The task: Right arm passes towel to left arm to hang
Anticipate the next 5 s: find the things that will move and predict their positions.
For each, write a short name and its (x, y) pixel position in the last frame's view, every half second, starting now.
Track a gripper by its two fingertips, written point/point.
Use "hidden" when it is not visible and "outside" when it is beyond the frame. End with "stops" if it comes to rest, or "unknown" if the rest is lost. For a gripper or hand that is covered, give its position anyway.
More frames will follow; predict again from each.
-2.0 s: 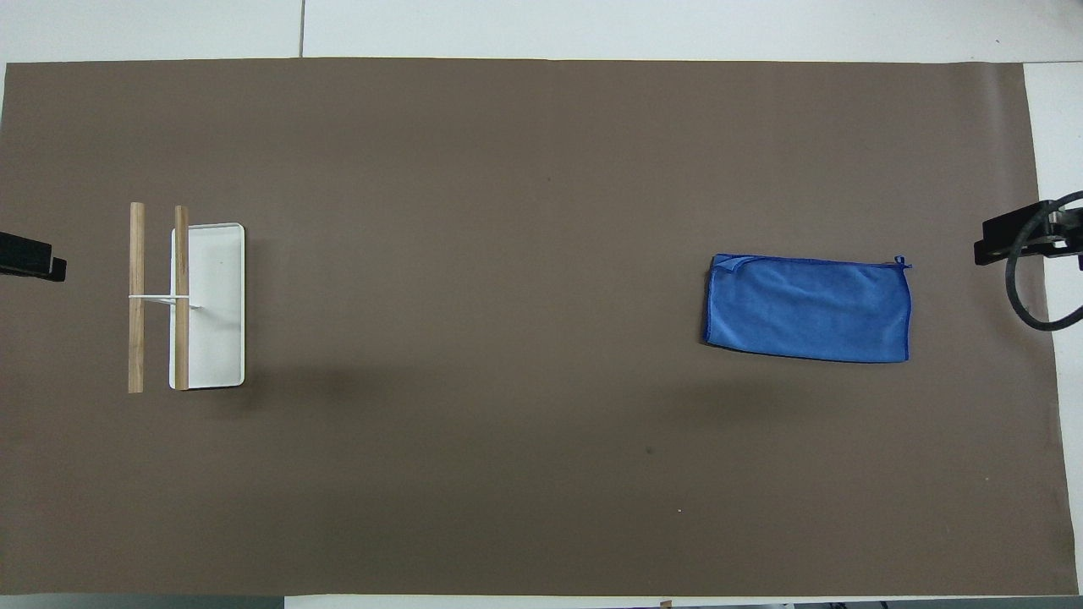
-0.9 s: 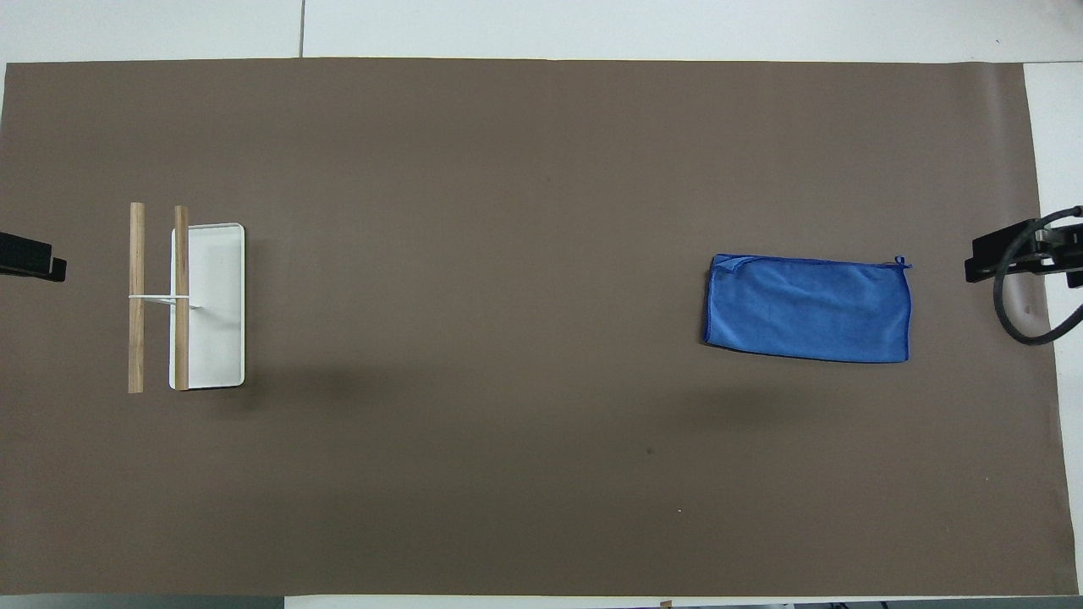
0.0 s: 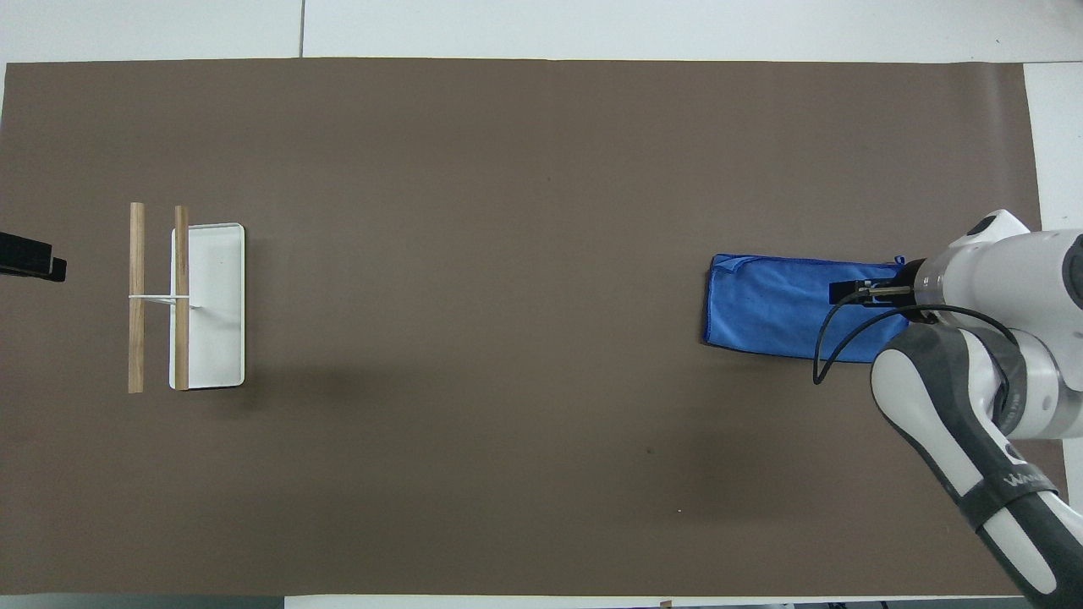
blue towel: (809, 308) (809, 308) (807, 305) (793, 293) (754, 265) (641, 251) (504, 237) (405, 229) (367, 225) stops
robot's left gripper: (53, 272)/outside (53, 272)/outside (53, 272)/outside (53, 272)/outside (53, 272)/outside (53, 272)/outside (53, 275)/outside (62, 315)/outside (220, 279)/(145, 311) (290, 213)/(259, 286) (360, 190)/(358, 266)
robot's right gripper: (900, 295)/(835, 295) (874, 299)/(816, 305) (847, 302)/(825, 304) (831, 294)/(828, 294) (773, 258)/(770, 257) (664, 231)/(662, 229) (517, 203)/(515, 200) (425, 192)/(425, 189) (394, 193)/(394, 189) stops

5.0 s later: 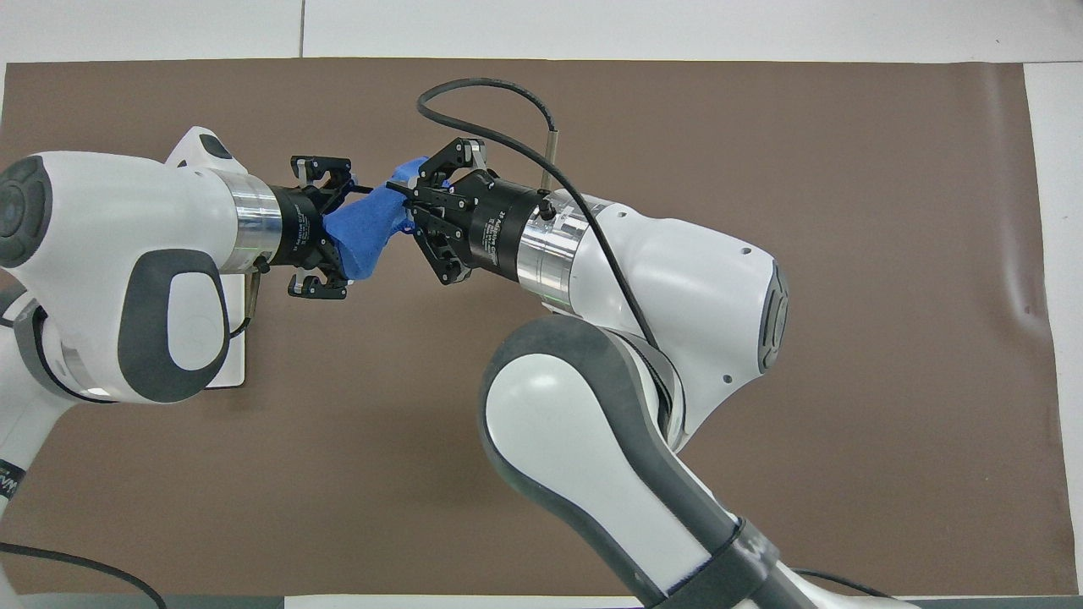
blue towel: (366, 223) (367, 222) (367, 218) (320, 230) (249, 217) (185, 231) (155, 254) (139, 275) (131, 283) (130, 284) (175, 284)
robot's left gripper: (364, 190)/(362, 264) (353, 207)/(354, 219) (320, 189)/(320, 191) (266, 171)/(266, 173) (174, 165)/(174, 167) (105, 188)/(105, 190) (63, 217)/(62, 218) (27, 259)/(26, 260) (19, 274)/(18, 275) (10, 273)/(9, 274) (25, 255)/outside
robot's right gripper: (391, 192)/(391, 189) (393, 193)/(393, 189) (401, 195)/(401, 179) (533, 204)/(509, 144) (726, 220)/(672, 192) (886, 235)/(813, 228) (1077, 247)/(979, 237) outside/(988, 259) outside/(993, 254) stops

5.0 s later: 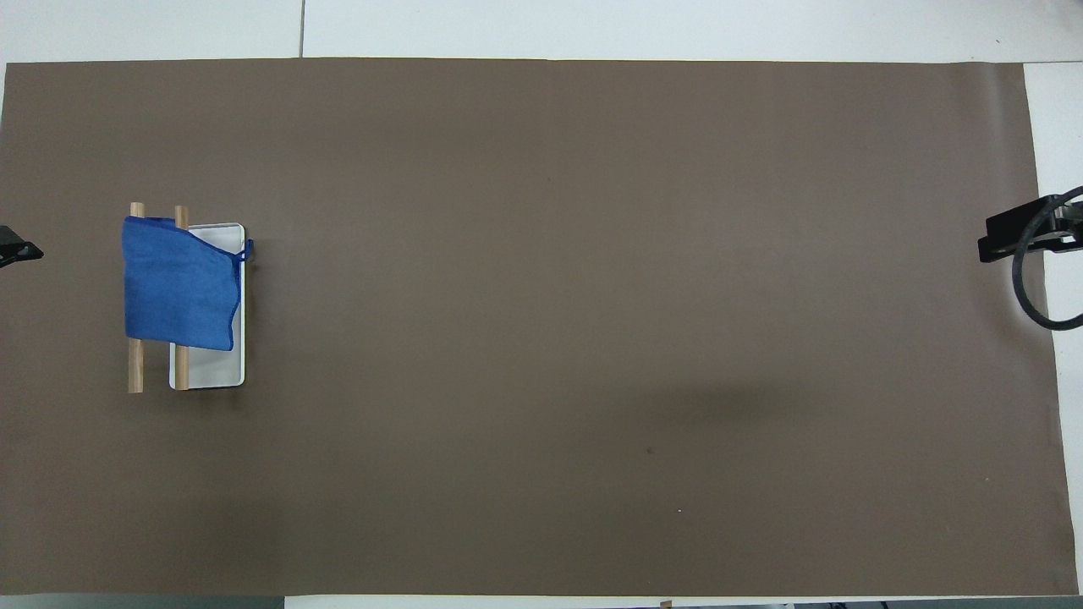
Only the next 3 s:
robot's left gripper: (26, 253)/outside (75, 218)/(11, 266) (130, 226)/(47, 254) (116, 250)/(28, 265) (77, 263)/outside (43, 260)/outside (51, 261)/outside

